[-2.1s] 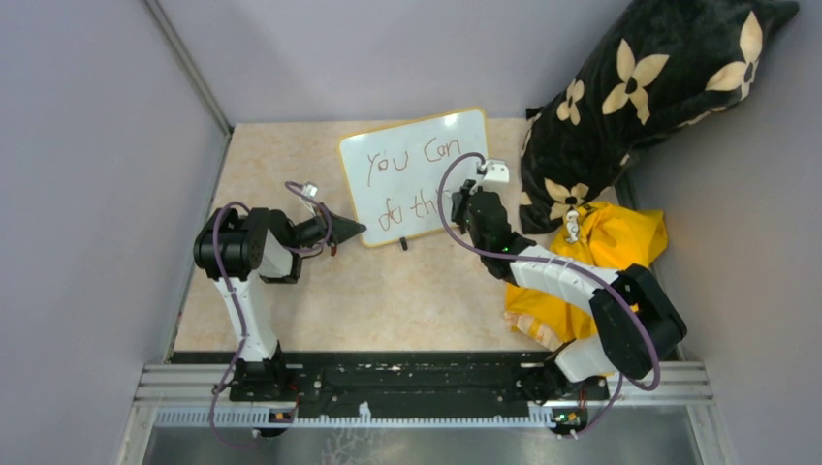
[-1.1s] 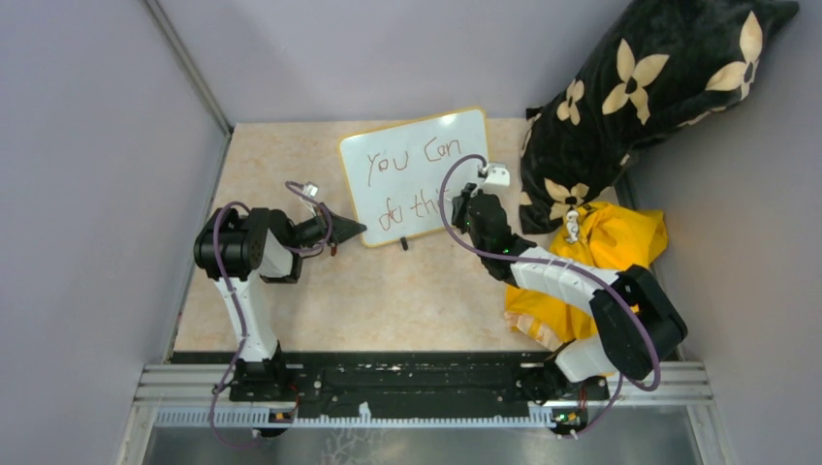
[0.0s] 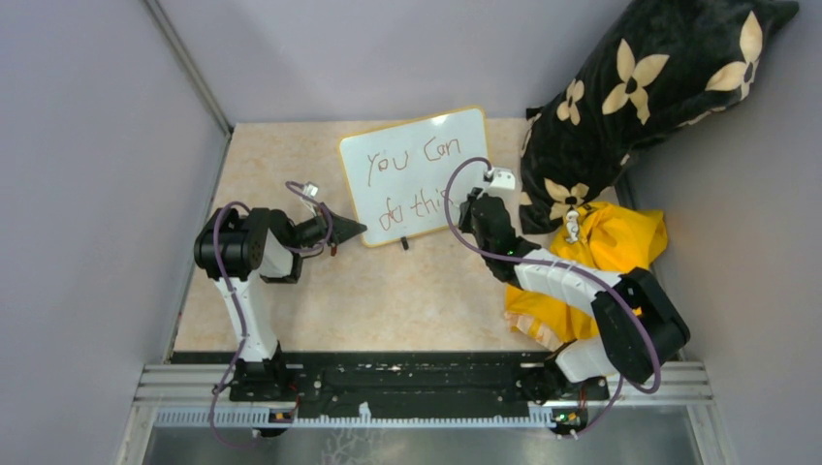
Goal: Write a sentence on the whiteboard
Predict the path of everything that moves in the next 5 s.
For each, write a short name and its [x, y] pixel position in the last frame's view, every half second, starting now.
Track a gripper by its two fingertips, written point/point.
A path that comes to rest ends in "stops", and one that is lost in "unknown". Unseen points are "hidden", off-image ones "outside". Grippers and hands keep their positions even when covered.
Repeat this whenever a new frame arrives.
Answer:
white marker pen: [465, 203] [459, 207] [458, 210] [469, 213] [479, 215] [484, 212] [479, 209] stops
robot's right gripper: [465, 204]/[467, 205] [457, 209]/[459, 209] [456, 210]/[459, 210] [481, 197]/[483, 198] [479, 210]/[482, 210] [489, 205]/[492, 206] [480, 206]/[483, 206] stops

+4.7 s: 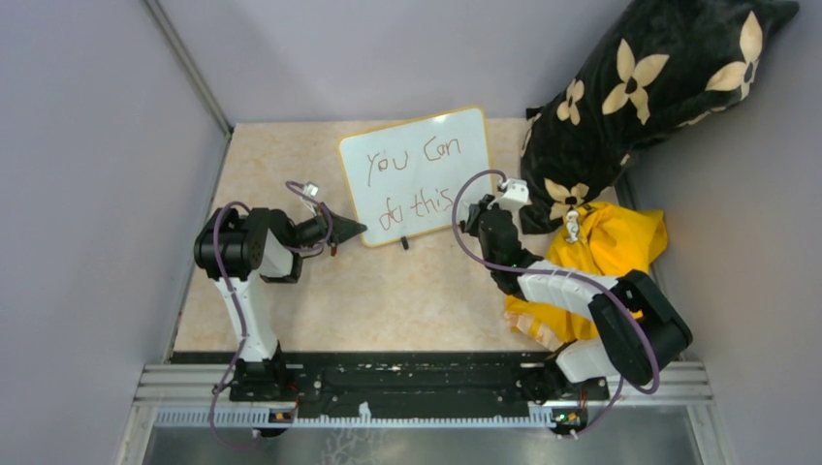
white marker pen: [474, 207] [474, 207] [474, 207] [476, 204] [482, 209] [485, 218] [486, 225] [485, 225] [483, 224] [482, 228] [487, 229]
robot's left gripper: [366, 226]/[366, 226] [366, 226]/[366, 226] [366, 226]/[366, 226] [366, 226]/[366, 226] [366, 226]/[366, 226] [365, 227]/[366, 228] [364, 228]/[368, 232] [353, 216]/[363, 224] [293, 207]/[319, 194] [291, 257]/[318, 237] [307, 259]/[335, 242]
robot's right gripper: [475, 205]/[477, 206] [475, 204]/[477, 205] [475, 204]/[477, 205] [477, 202]/[479, 203] [485, 194]/[488, 194] [492, 220]/[494, 220] [492, 223]/[494, 224] stops

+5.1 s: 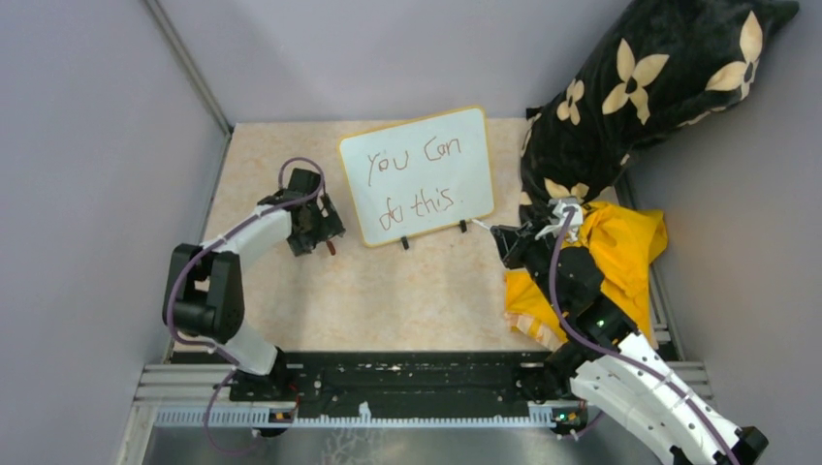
white marker pen: [489, 229] [490, 228] [491, 227] [492, 227] [484, 223] [470, 216] [443, 211] [413, 210] [397, 218] [376, 232] [369, 225]
red marker cap: [330, 248] [323, 252] [320, 254] [321, 253] [318, 242] [312, 223] [311, 202] [329, 189] [333, 189] [327, 191] [324, 173]
robot's left gripper: [310, 251]/[338, 235] [311, 257]/[331, 247] [315, 253]/[330, 246] [317, 252]/[324, 249] [319, 252]/[322, 250] [307, 235]/[311, 233] [307, 195]/[310, 194] [326, 177]/[328, 177] [331, 183]/[330, 183] [326, 185]/[325, 184] [319, 162]/[318, 161]
robot's right gripper: [495, 226]/[497, 226] [495, 225]/[497, 225] [496, 224]/[499, 224] [496, 224]/[499, 224] [496, 224]/[499, 224] [495, 223]/[497, 222] [440, 209]/[443, 208] [414, 211]/[417, 209] [400, 223]/[403, 221] [379, 235]/[382, 233] [372, 234]/[375, 232]

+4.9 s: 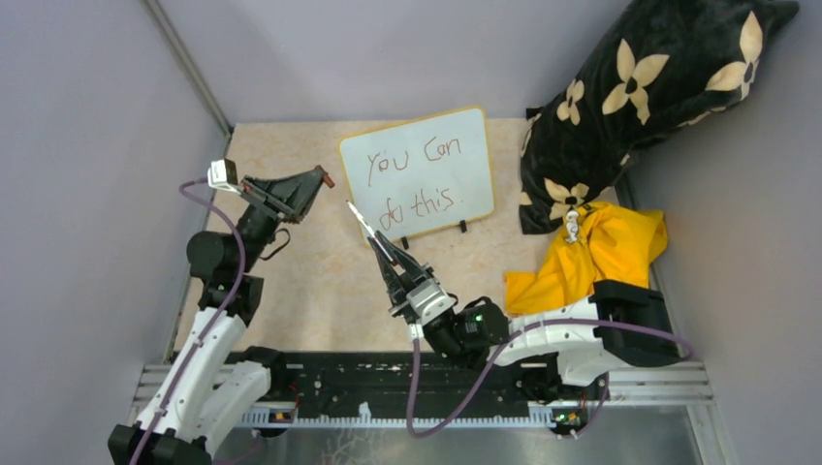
white marker pen: [367, 229] [378, 202] [378, 184] [366, 181] [358, 180] [353, 180] [353, 180] [355, 176] stops
red marker cap: [325, 177] [315, 145] [310, 126] stops
robot's left gripper: [322, 170]/[321, 169] [306, 119]/[303, 118] stops
robot's right gripper: [372, 234]/[375, 232] [370, 215]/[374, 212] [389, 186]/[392, 183] [372, 182]/[375, 180] [362, 181]/[365, 178] [359, 181]/[362, 179] [359, 181]/[362, 179] [360, 180]/[363, 178] stops

